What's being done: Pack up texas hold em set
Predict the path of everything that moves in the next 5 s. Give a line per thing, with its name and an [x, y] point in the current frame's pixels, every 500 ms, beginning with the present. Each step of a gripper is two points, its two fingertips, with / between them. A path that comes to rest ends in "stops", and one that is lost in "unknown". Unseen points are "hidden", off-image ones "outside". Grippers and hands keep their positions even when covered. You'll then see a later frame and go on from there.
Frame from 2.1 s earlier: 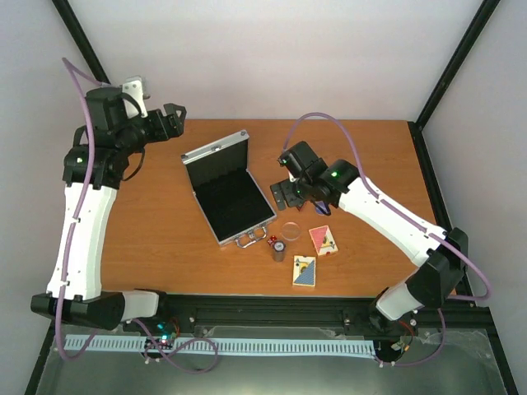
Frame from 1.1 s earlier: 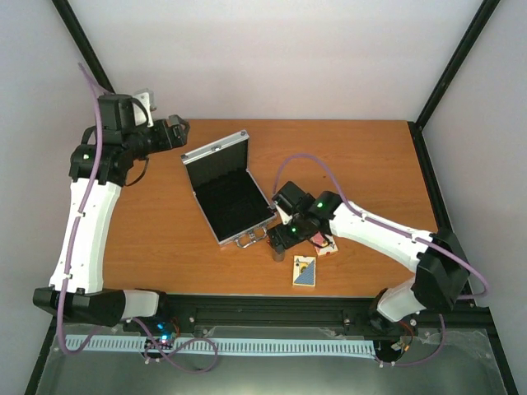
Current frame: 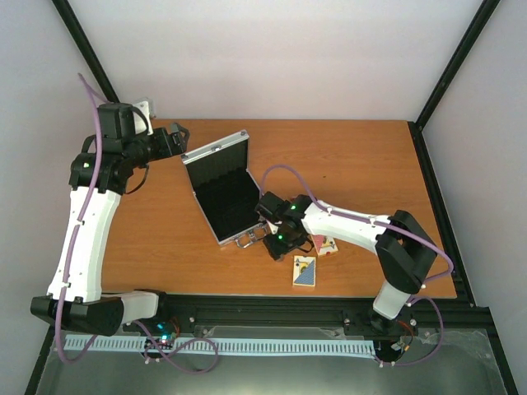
stack of poker chips: [278, 251] [278, 251] [269, 241] [240, 215] [217, 202] [208, 202] hidden hidden hidden hidden [207, 203]
robot's left gripper: [158, 140]/[188, 133] [159, 143]/[188, 136] [159, 145]/[189, 137] [160, 148]/[189, 140] [158, 150]/[188, 144] [157, 155]/[187, 149] [159, 161]/[189, 156] [160, 162]/[190, 157] stops
robot's right gripper: [271, 254]/[285, 247] [274, 254]/[284, 248] [267, 246]/[278, 240] [239, 215]/[250, 210] [214, 206]/[225, 201] [205, 204]/[216, 200] [203, 202]/[213, 197] [199, 197]/[210, 194] [195, 201]/[215, 193] [197, 202]/[223, 192] [239, 212]/[269, 201]

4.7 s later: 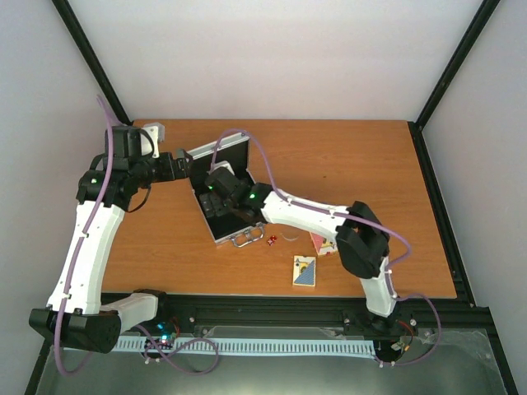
blue card deck: [304, 271] [304, 271] [304, 271] [304, 271] [304, 271] [293, 259] [265, 223] [238, 190] [228, 184] [223, 188] [224, 191]
robot's left gripper: [161, 162]/[192, 159] [159, 164]/[191, 161] [162, 167]/[193, 164] [163, 168]/[194, 165] [164, 170]/[195, 168] [164, 172]/[195, 169] [163, 171]/[194, 169] [154, 168]/[187, 165] [143, 160]/[178, 156] stops
robot's right gripper: [206, 200]/[235, 189] [272, 235]/[304, 227] [293, 274]/[325, 271] [287, 271]/[319, 269] [290, 270]/[315, 269] [292, 271]/[313, 271] [261, 219]/[282, 222] [229, 175]/[246, 186] [224, 173]/[237, 187] [218, 179]/[230, 193] [214, 179]/[231, 200]

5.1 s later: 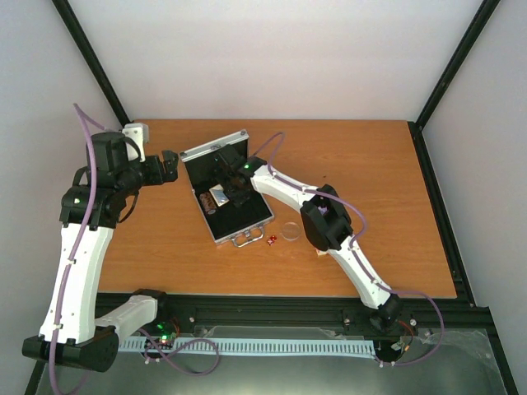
robot's left gripper: [141, 159]/[177, 156] [142, 159]/[177, 156] [143, 159]/[178, 157] [145, 161]/[180, 158] [147, 162]/[181, 160] [147, 162]/[182, 160] [149, 166]/[183, 164] [150, 168]/[184, 166] stops
robot's right gripper: [214, 180]/[231, 201] [215, 184]/[236, 202] [206, 180]/[231, 185] [200, 181]/[223, 179] [204, 186]/[226, 184] [206, 190]/[227, 188] [202, 184]/[223, 184] [199, 180]/[219, 181] [203, 186]/[223, 187] [200, 179]/[220, 180] [195, 173]/[215, 175]

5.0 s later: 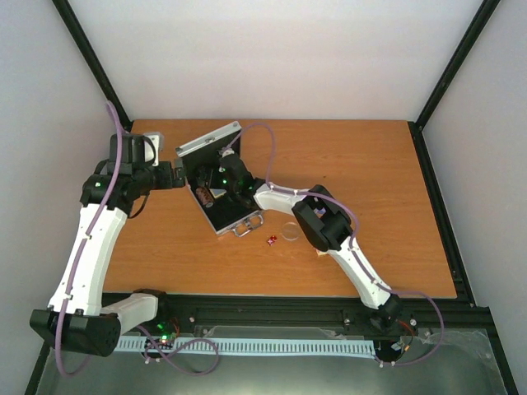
robot's left gripper: [151, 170]/[185, 169] [152, 171]/[186, 169] [153, 171]/[186, 170] [159, 169]/[191, 168] [164, 170]/[195, 168] [165, 169]/[196, 168] stops
robot's right gripper: [195, 172]/[215, 174] [199, 177]/[221, 181] [206, 186]/[231, 187] [247, 194]/[276, 190] [311, 207]/[341, 207] [311, 204]/[338, 203] [294, 196]/[322, 191] [288, 226]/[316, 218] [288, 222]/[317, 214] [281, 229]/[308, 219] [270, 225]/[294, 215]

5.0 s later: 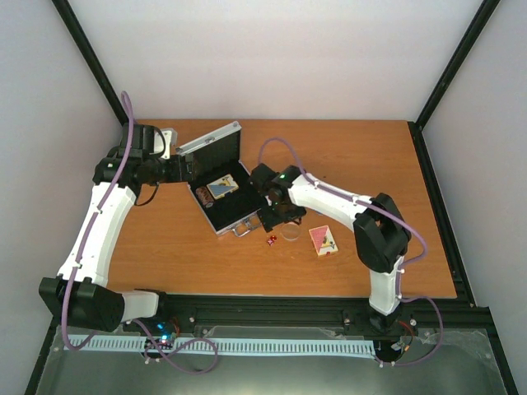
robot's right gripper: [269, 227]/[292, 216] [258, 248]/[278, 234] [261, 250]/[279, 235] [261, 248]/[278, 234] [263, 249]/[280, 236] [264, 245]/[278, 234] [266, 245]/[277, 236] [263, 242]/[274, 234] [262, 244]/[276, 234] [265, 248]/[278, 239] [268, 245]/[276, 239]

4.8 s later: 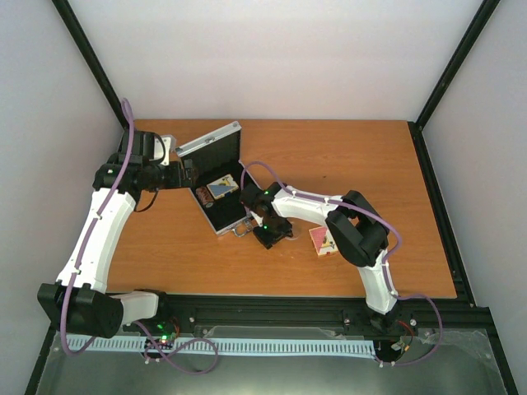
robot's right gripper: [267, 247]/[277, 239] [266, 242]/[274, 237] [250, 221]/[259, 216] [234, 207]/[242, 201] [228, 202]/[236, 198] [227, 197]/[236, 193] [225, 197]/[234, 194] [220, 197]/[236, 192] [230, 196]/[256, 186] [265, 215]/[292, 204] [297, 231]/[326, 223]

